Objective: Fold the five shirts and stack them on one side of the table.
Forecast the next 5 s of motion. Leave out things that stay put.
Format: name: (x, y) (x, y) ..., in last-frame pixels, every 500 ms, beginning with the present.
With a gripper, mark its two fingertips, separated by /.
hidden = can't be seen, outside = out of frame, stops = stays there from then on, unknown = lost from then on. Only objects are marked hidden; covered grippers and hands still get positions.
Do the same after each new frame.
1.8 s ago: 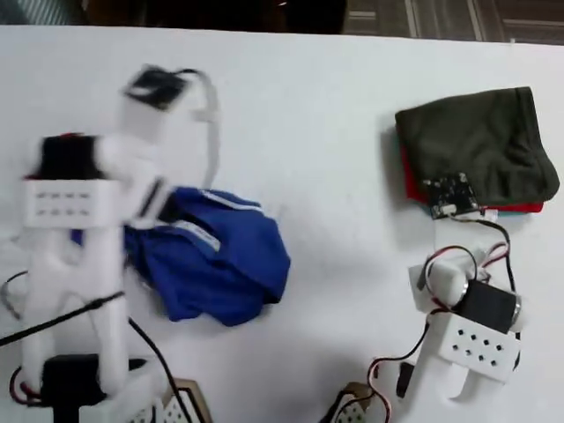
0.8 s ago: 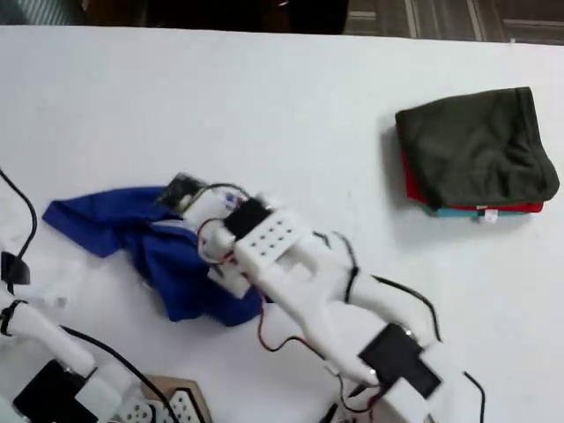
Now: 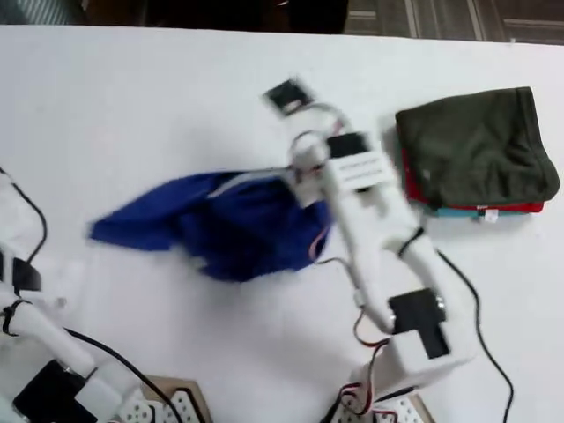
blue T-shirt with white print: (231, 220) (275, 205) (278, 207) (278, 207) (277, 207) (275, 208) (254, 204) (231, 201) (226, 200) (234, 186) (238, 164)
left gripper: (39, 289)/(4, 295) (132, 273)/(89, 273) (238, 243)/(204, 229) (247, 240)/(219, 221) (245, 231)/(224, 216) (238, 224)/(227, 214) (220, 197)/(211, 192) (199, 175)/(191, 172) (176, 185)/(167, 183) (165, 181)/(156, 180) (159, 159)/(150, 157)
right gripper: (302, 188)/(311, 183) (351, 167)/(364, 165) (379, 167)/(407, 164) (417, 178)/(449, 179) (420, 181)/(452, 183) (420, 181)/(452, 183) (366, 206)/(396, 200) (300, 234)/(325, 218) (260, 234)/(278, 216) (318, 168)/(327, 165) (364, 129)/(374, 128)

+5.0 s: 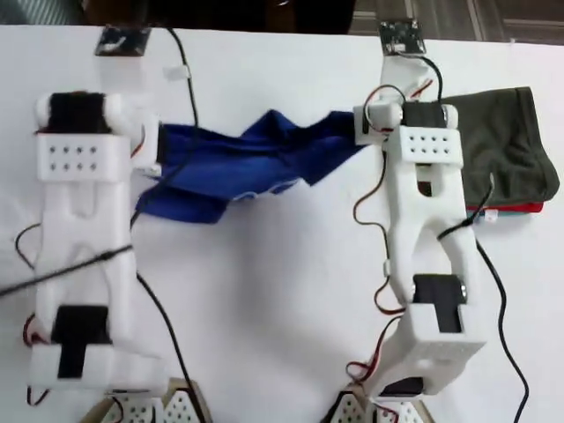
blue T-shirt with white print: (238, 164) (251, 178) (220, 203) (211, 219) (206, 217) (209, 211) (221, 205) (234, 199) stops
left gripper: (159, 159)/(150, 157) (157, 189)/(147, 189) (115, 243)/(107, 245) (93, 224)/(85, 227) (90, 224)/(82, 226) (98, 224)/(90, 227) (115, 219)/(107, 220) (132, 213)/(123, 214) stops
right gripper: (364, 129)/(374, 128) (357, 134)/(367, 132) (361, 119)/(392, 115) (277, 185)/(304, 172) (251, 213)/(267, 203) (254, 222)/(265, 214) (280, 217)/(296, 205) (305, 211)/(328, 196) (278, 269)/(300, 247) (279, 253)/(300, 233) (286, 240)/(302, 225)

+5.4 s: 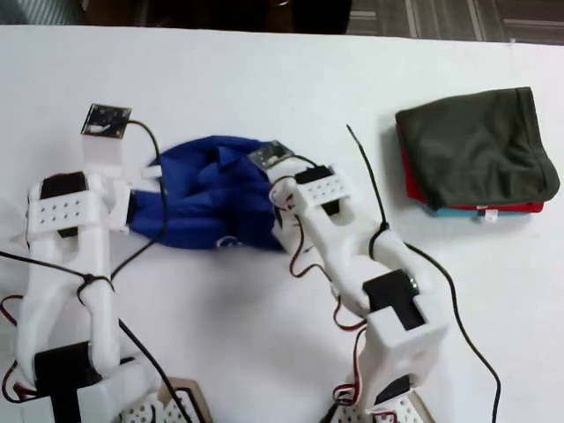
blue T-shirt with white print: (236, 197) (232, 192) (235, 167) (258, 186) (267, 227) (269, 240) (271, 241) (271, 241) (271, 241) (271, 241) (276, 242)
left gripper: (132, 213)/(123, 214) (137, 204)/(128, 203) (116, 162)/(106, 159) (107, 166)/(95, 161) (145, 207)/(135, 203) (164, 229)/(154, 226) (171, 230)/(162, 226) (171, 227)/(162, 223) (170, 225)/(160, 220) (168, 223)/(159, 217) (187, 210)/(170, 202)
right gripper: (289, 236)/(297, 230) (322, 191)/(331, 185) (365, 142)/(375, 133) (416, 136)/(431, 122) (391, 184)/(404, 175) (373, 215)/(385, 209) (370, 218)/(381, 212) (373, 218)/(384, 212) (377, 219)/(389, 213) (382, 220)/(393, 214) (390, 220)/(401, 215)

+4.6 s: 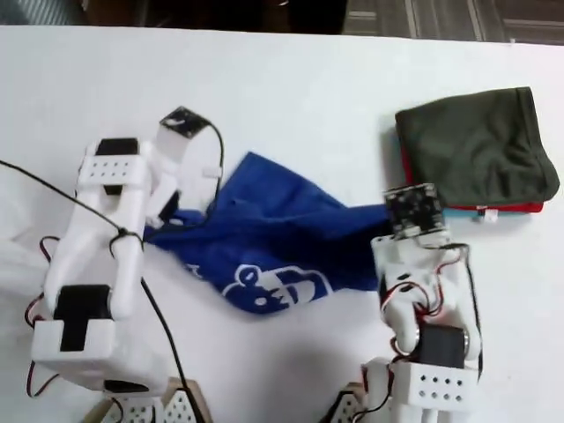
blue T-shirt with white print: (271, 241) (277, 242) (283, 243) (283, 249) (280, 257) (275, 262) (275, 262) (274, 262) (274, 259) (284, 236) (292, 177)
left gripper: (167, 222)/(159, 217) (192, 207)/(173, 198) (217, 192)/(187, 180) (220, 213)/(189, 196) (219, 241)/(189, 220) (210, 264)/(176, 242) (201, 247)/(169, 229) (199, 253)/(169, 234) (189, 238)/(178, 231) (174, 189)/(165, 184) (159, 152)/(150, 146)
right gripper: (382, 220)/(394, 214) (391, 220)/(403, 215) (400, 220)/(412, 217) (402, 220)/(414, 217) (402, 220)/(414, 217) (402, 220)/(414, 217) (402, 220)/(414, 217) (402, 220)/(414, 217) (400, 220)/(412, 217) (414, 181)/(426, 177) (439, 91)/(454, 86)

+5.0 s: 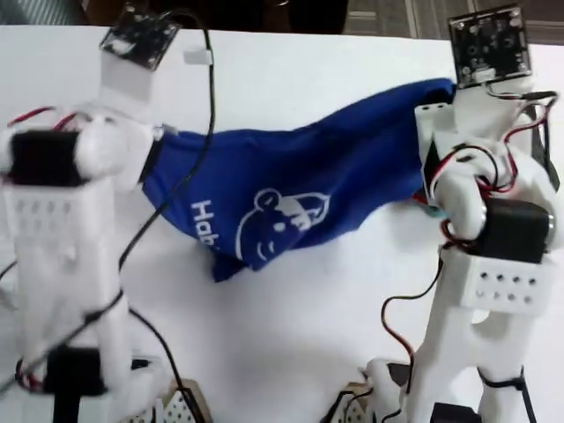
blue T-shirt with white print: (292, 177) (284, 174) (291, 184) (295, 194) (314, 214) (297, 254) (284, 222) (271, 190) (265, 180) (271, 197) (276, 201)
left gripper: (159, 152)/(150, 146) (123, 143)/(111, 136) (109, 142)/(97, 135) (108, 148)/(96, 141) (99, 161)/(87, 154) (69, 199)/(55, 190) (97, 156)/(85, 150) (126, 114)/(115, 110) (148, 109)/(139, 107) (163, 154)/(154, 151) (177, 187)/(168, 182)
right gripper: (439, 91)/(454, 86) (467, 92)/(486, 81) (488, 84)/(510, 66) (509, 105)/(533, 84) (535, 126)/(562, 105) (516, 188)/(549, 159) (462, 134)/(486, 115) (407, 81)/(423, 71) (365, 70)/(375, 66) (356, 110)/(366, 107) (370, 130)/(380, 128)

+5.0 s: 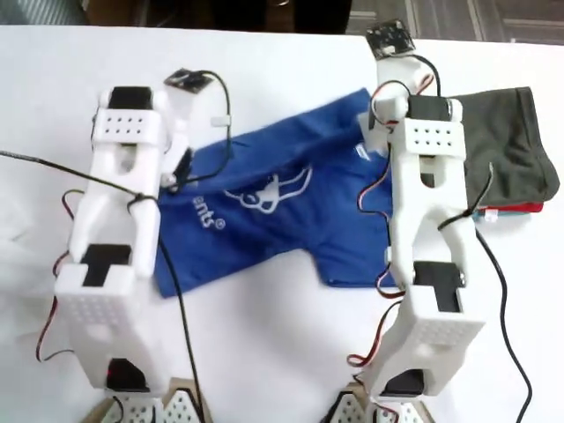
blue T-shirt with white print: (276, 201) (281, 212) (281, 215) (281, 216) (281, 216) (281, 217) (280, 217) (280, 218) (280, 218) (278, 215) (273, 208)
left gripper: (177, 187)/(168, 182) (171, 204)/(162, 200) (173, 250)/(164, 246) (174, 270)/(165, 266) (175, 275)/(167, 271) (177, 276)/(166, 271) (186, 280)/(164, 271) (187, 261)/(154, 250) (165, 205)/(136, 200) (170, 193)/(150, 186) (162, 176)/(154, 173)
right gripper: (370, 130)/(380, 128) (382, 159)/(392, 156) (388, 214)/(397, 211) (392, 239)/(402, 237) (390, 251)/(400, 250) (393, 254)/(405, 252) (390, 262)/(409, 259) (398, 231)/(426, 229) (369, 175)/(396, 171) (337, 153)/(357, 148) (348, 147)/(358, 144)

